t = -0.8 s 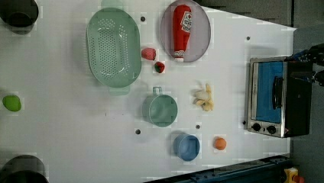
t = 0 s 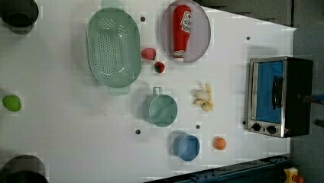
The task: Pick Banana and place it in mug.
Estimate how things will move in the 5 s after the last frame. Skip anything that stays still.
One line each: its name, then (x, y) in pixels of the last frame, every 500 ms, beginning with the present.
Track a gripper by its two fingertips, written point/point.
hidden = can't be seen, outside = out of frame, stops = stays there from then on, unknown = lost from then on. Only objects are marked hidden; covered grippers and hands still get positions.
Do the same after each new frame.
peeled toy banana: (205, 98) (205, 98) (205, 98) (205, 98) (205, 98) (208, 100) (214, 102) (250, 103) (259, 103) (216, 125) (179, 125)
black robot gripper: (299, 99)/(314, 122) (235, 101)/(249, 118) (225, 96)/(240, 107) (216, 93)/(229, 100) (207, 95)/(215, 99) (205, 97)/(210, 100) (211, 100)/(216, 102) (250, 101)/(256, 103) (260, 101)/(266, 104) (214, 122)/(220, 124) (177, 121)/(183, 125)

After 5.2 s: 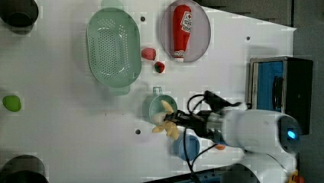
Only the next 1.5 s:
peeled toy banana: (166, 121) (165, 119) (161, 113) (160, 113)
black robot gripper: (165, 117)/(171, 121) (163, 117)/(170, 118) (173, 107)/(191, 119) (237, 88)/(252, 109)

